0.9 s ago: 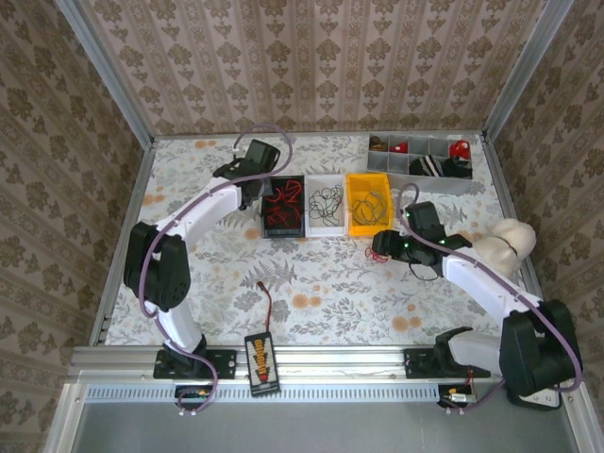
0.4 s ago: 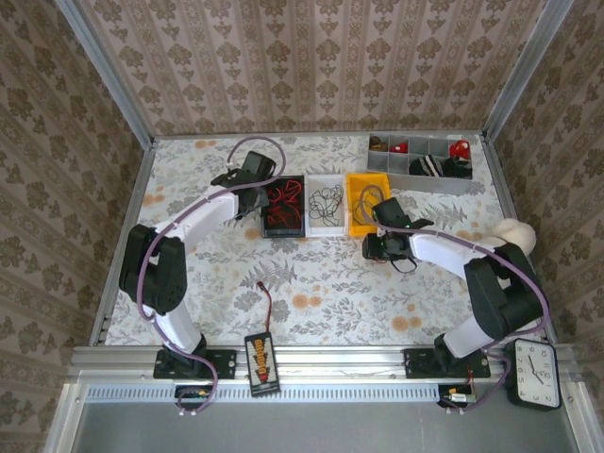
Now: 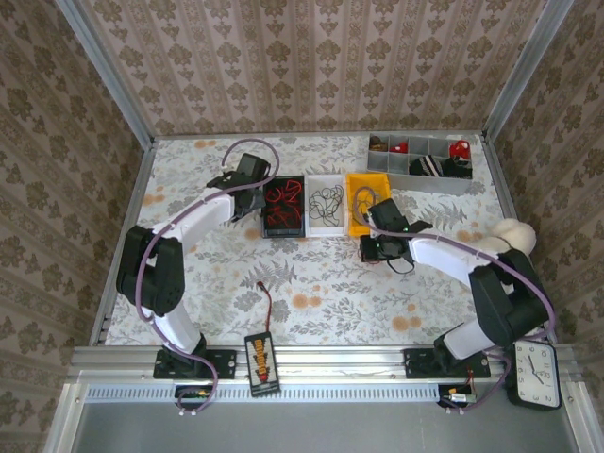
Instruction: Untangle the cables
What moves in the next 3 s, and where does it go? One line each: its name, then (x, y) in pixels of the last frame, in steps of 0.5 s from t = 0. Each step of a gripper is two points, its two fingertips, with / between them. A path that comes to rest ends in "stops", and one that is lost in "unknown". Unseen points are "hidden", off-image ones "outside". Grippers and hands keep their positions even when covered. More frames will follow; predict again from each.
thin red cable: (371, 253) (306, 221) (280, 214) stops
robot's left gripper: (235, 202)/(249, 198) (229, 210)/(243, 205) (226, 212)/(240, 207) (187, 220)/(216, 210) (156, 234)/(189, 227) (167, 221)/(200, 216) (175, 220)/(207, 216)
robot's right gripper: (364, 251)/(365, 251) (300, 207)/(301, 207) (292, 203)/(304, 200) (411, 195)/(446, 199) (413, 210)/(447, 213) (409, 207)/(442, 209) (408, 207)/(441, 209)

